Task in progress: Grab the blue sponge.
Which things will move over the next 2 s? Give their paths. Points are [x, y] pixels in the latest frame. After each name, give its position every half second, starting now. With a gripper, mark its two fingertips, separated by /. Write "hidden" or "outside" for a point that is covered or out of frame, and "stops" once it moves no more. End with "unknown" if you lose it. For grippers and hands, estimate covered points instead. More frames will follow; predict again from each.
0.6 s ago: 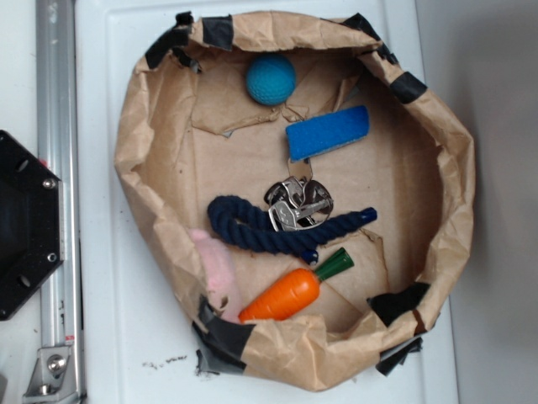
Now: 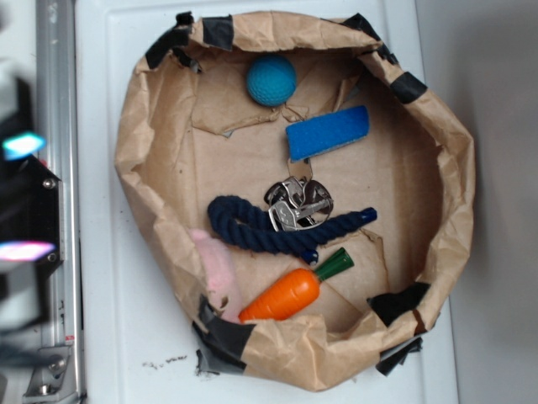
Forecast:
black robot gripper: [25, 145]/[29, 250] [285, 94]/[286, 177] [325, 103]/[326, 169] [323, 110]/[326, 162] [321, 117]/[326, 154]

